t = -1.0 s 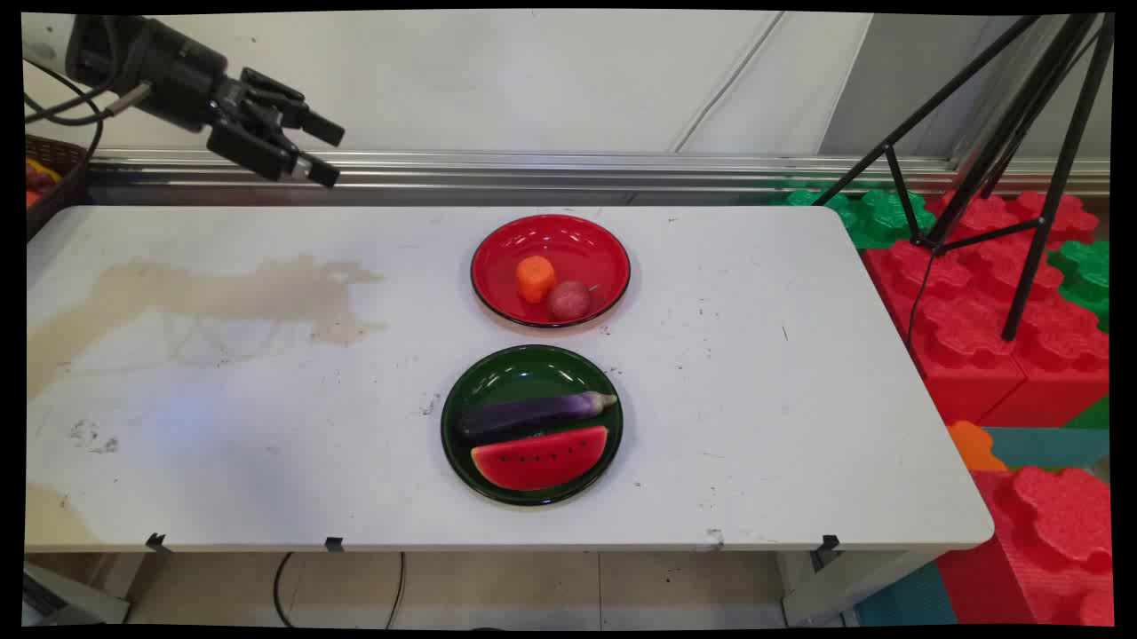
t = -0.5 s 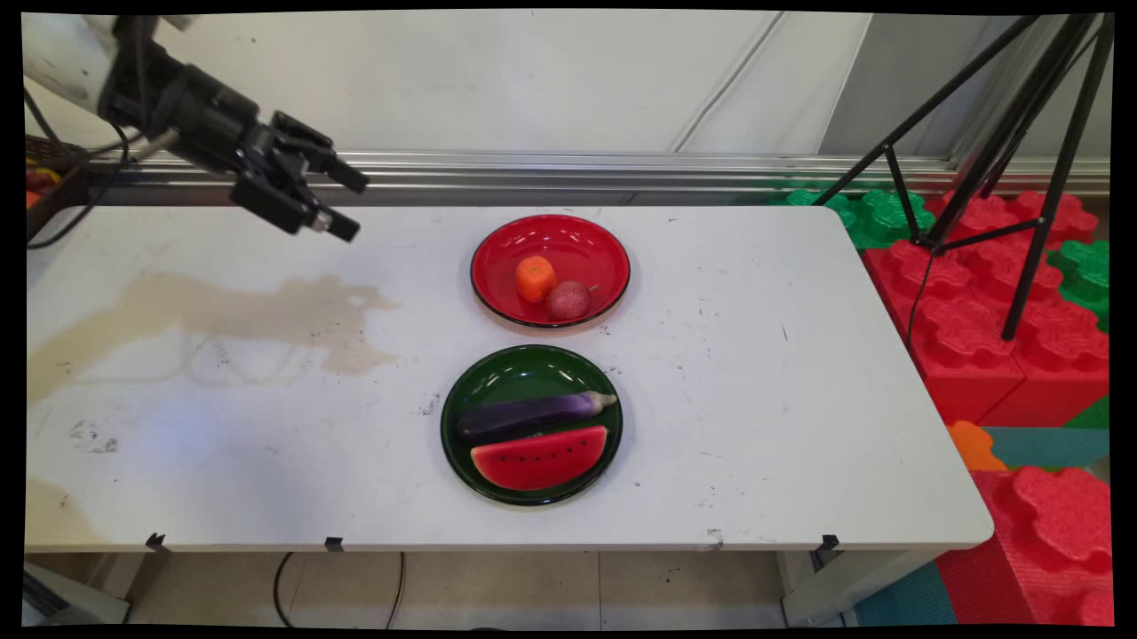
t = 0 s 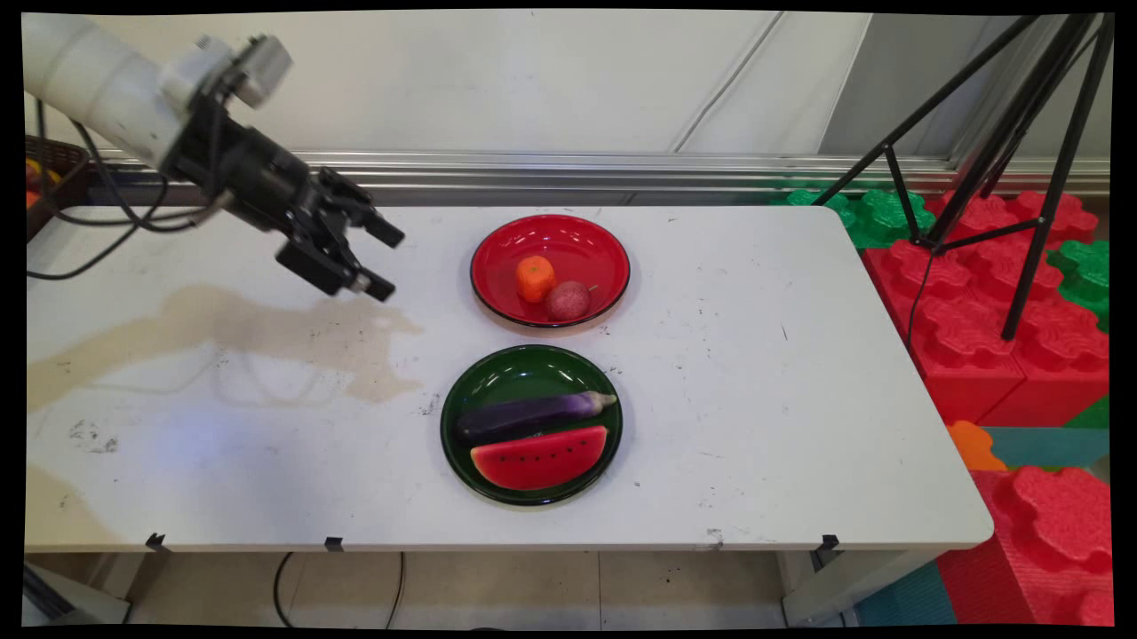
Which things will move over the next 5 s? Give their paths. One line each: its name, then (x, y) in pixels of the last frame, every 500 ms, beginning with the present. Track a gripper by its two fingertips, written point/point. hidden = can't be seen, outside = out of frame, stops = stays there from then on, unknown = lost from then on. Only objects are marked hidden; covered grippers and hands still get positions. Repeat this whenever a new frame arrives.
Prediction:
purple eggplant: (531, 415) (531, 415) (531, 415) (531, 415) (531, 415) (531, 414) (538, 412) (540, 399) (527, 372) (482, 345) (414, 350)
black robot gripper: (391, 293)/(401, 240) (426, 361)/(437, 302) (450, 413)/(460, 352) (466, 432)/(475, 372) (475, 442)/(486, 386) (483, 439)/(492, 395) (483, 428)/(489, 399) (482, 416)/(490, 387) (467, 392)/(474, 364) (422, 369)/(429, 337) (354, 373)/(362, 341)

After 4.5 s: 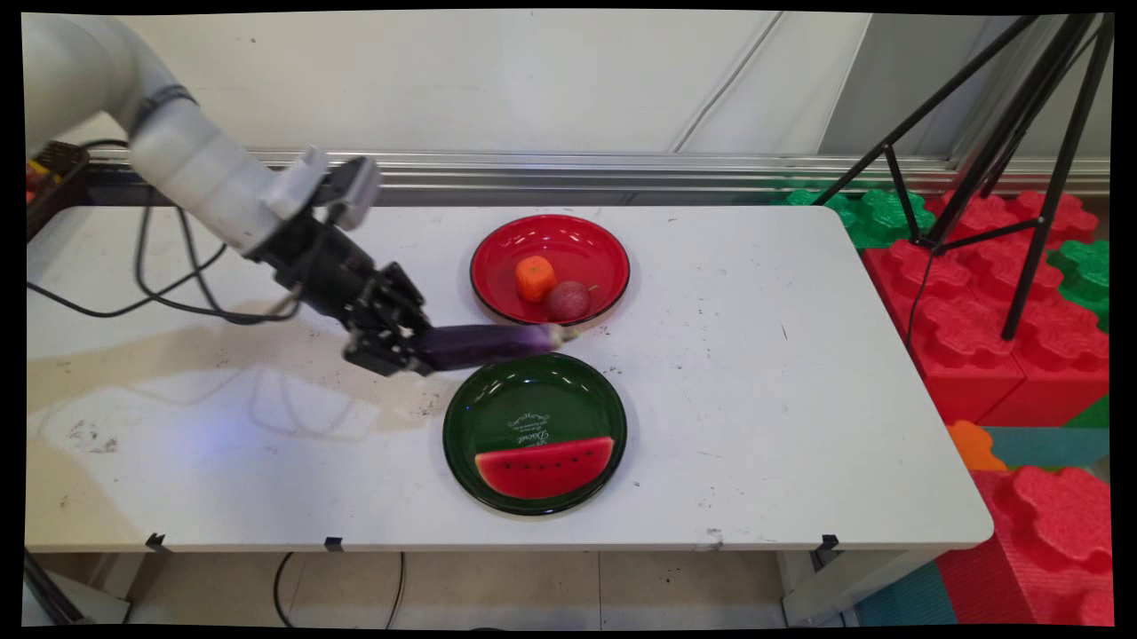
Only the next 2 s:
purple eggplant: (487, 344) (419, 350) (350, 355) (322, 367) (320, 376)
black robot gripper: (426, 369)/(433, 337) (359, 372)/(367, 340) (292, 375)/(300, 344) (267, 386)/(275, 356) (261, 386)/(282, 351)

